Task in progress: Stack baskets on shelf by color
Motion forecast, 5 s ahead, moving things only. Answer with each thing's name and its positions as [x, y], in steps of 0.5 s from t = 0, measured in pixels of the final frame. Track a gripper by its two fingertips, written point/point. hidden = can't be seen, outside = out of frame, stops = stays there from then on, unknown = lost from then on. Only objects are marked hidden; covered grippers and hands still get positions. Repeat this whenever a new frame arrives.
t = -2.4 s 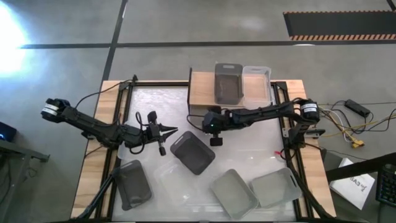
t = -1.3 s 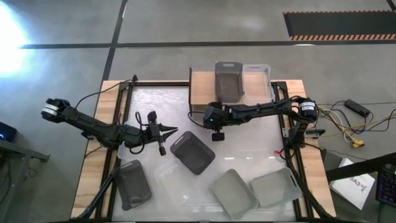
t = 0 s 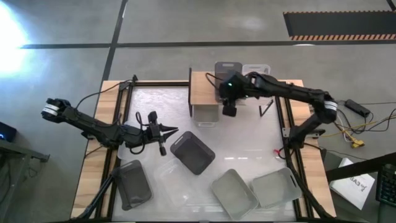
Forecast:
dark gray basket: [230, 82] [218, 82] [202, 81] [200, 85] [200, 87] [200, 88] stops
robot's right gripper: [220, 100]/[221, 94] [205, 98]/[205, 98] [192, 96]/[192, 96] [188, 100]/[188, 100] [189, 103]/[189, 97] [218, 94]/[219, 89] [218, 88]/[218, 88] [214, 85]/[214, 85] [213, 86]/[214, 83] [213, 84]/[215, 80] [218, 89]/[220, 84]

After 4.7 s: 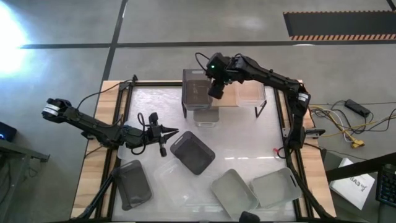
light gray-green basket: [205, 108] [205, 108] [205, 108] [205, 108] [205, 106] [205, 104] [205, 104] [205, 104] [206, 104] [209, 107] [218, 118]
robot's left gripper: [178, 130]/[178, 130] [178, 130]/[178, 130] [178, 130]/[179, 131] [178, 138]/[178, 138] stops
robot's right gripper: [215, 82]/[218, 77] [222, 110]/[223, 105] [219, 137]/[219, 132] [210, 128]/[210, 123] [210, 124]/[210, 119] [210, 123]/[210, 118] [219, 134]/[220, 129] [212, 130]/[212, 124] [208, 122]/[209, 114] [209, 127]/[209, 120] [223, 136]/[223, 135]

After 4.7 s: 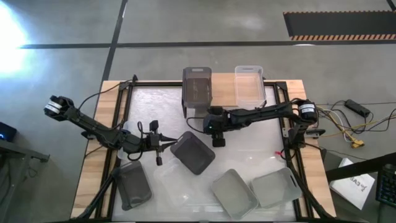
light gray-green basket: [210, 108] [222, 123] [222, 135] [222, 137] [222, 137] [222, 137] [223, 135] [225, 133] stops
clear plastic basket: [176, 183] [176, 183] [176, 183] [176, 183] [176, 183] [176, 183] [189, 177] [206, 170] [223, 152] [244, 92] [253, 75]
robot's left gripper: [177, 140]/[177, 141] [177, 142]/[177, 143] [175, 148]/[175, 149] [175, 165]/[175, 165] [179, 183]/[179, 183] [175, 178]/[175, 179] [173, 180]/[173, 181] [168, 171]/[168, 171] [167, 168]/[167, 169] [173, 154]/[173, 154] [177, 155]/[177, 155]
robot's right gripper: [211, 131]/[210, 124] [228, 143]/[228, 143] [230, 155]/[230, 155] [229, 172]/[229, 167] [215, 208]/[214, 205] [188, 204]/[185, 196] [189, 201]/[188, 199] [210, 210]/[210, 209] [232, 165]/[232, 165] [253, 91]/[253, 91] [259, 98]/[259, 98]

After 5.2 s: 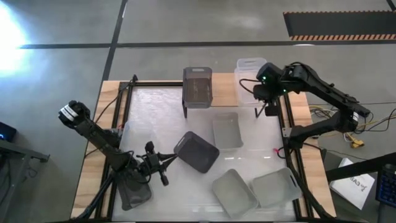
dark gray basket: [132, 185] [132, 185] [132, 185] [132, 185] [132, 185] [132, 185] [132, 185] [135, 185] [143, 183] [151, 181] [155, 180]
robot's left gripper: [177, 155]/[177, 155] [177, 155]/[177, 156] [178, 156]/[178, 157] [181, 167]/[181, 167] [153, 184]/[153, 185] [138, 181]/[136, 186] [147, 175]/[140, 181] [154, 183]/[153, 185] [161, 171]/[161, 171] [151, 160]/[153, 164] [138, 190]/[134, 196]
robot's right gripper: [259, 98]/[259, 98] [259, 99]/[258, 95] [250, 111]/[251, 108] [235, 166]/[235, 166] [231, 183]/[231, 183] stops

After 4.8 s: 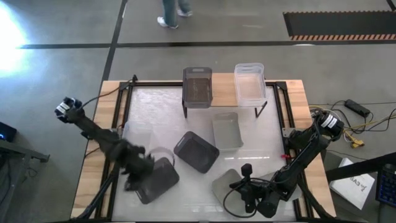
dark gray basket: [155, 180] [157, 179] [162, 174] [163, 174] [167, 175] [176, 146] [187, 99] [194, 73] [196, 76] [197, 78] [197, 81]
robot's left gripper: [142, 173]/[140, 181] [140, 196]/[135, 201] [150, 193]/[146, 199] [155, 188]/[152, 192] [169, 202]/[169, 203] [187, 172]/[187, 172] [200, 93]/[200, 93] [199, 92]/[199, 92] [199, 95]/[199, 96] [199, 90]/[199, 95] [198, 96]/[198, 101]

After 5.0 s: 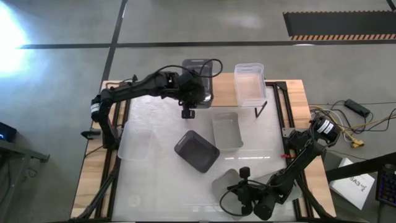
robot's left gripper: [198, 96]/[198, 101] [200, 100]/[200, 103] [199, 101]/[199, 101] [197, 95]/[197, 95] [197, 96]/[197, 96] [196, 92]/[197, 97] [179, 117]/[180, 123] [162, 167]/[162, 173] [164, 167]/[164, 173] [167, 170]/[167, 175] [169, 168]/[170, 173]
robot's right gripper: [227, 188]/[227, 188] [227, 188]/[227, 188] [227, 188]/[227, 188] [228, 188]/[228, 188] [228, 188]/[228, 188] [228, 188]/[228, 188] [234, 188]/[234, 187] [227, 182]/[227, 182] [226, 156]/[226, 151] [220, 179]/[220, 172] [236, 196]/[237, 190]

